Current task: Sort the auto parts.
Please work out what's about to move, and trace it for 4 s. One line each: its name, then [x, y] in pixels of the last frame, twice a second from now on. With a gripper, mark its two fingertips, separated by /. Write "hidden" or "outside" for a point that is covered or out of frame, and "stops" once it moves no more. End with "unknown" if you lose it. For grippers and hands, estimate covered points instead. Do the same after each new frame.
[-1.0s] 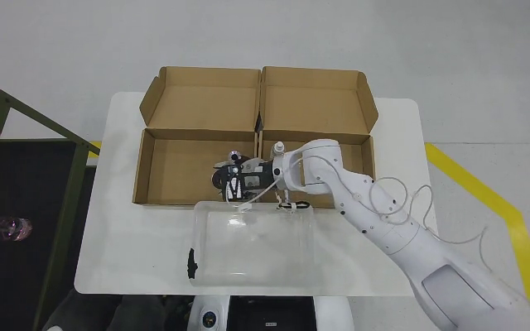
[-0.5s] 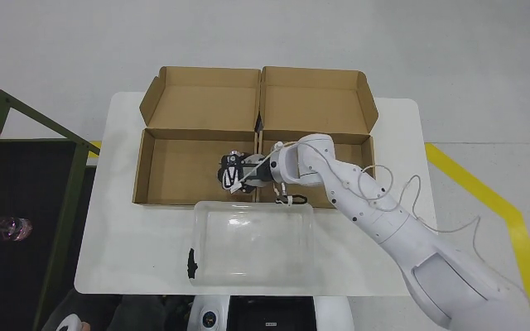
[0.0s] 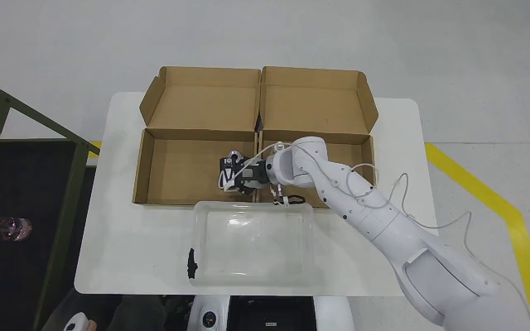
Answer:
robot's right gripper: [227, 190]/[226, 168] [228, 194]/[227, 163] [221, 189]/[220, 152] [228, 196]/[228, 148] [251, 211]/[257, 158] [293, 208]/[317, 149] [323, 210]/[357, 161] [350, 208]/[392, 169] [358, 207]/[403, 173]

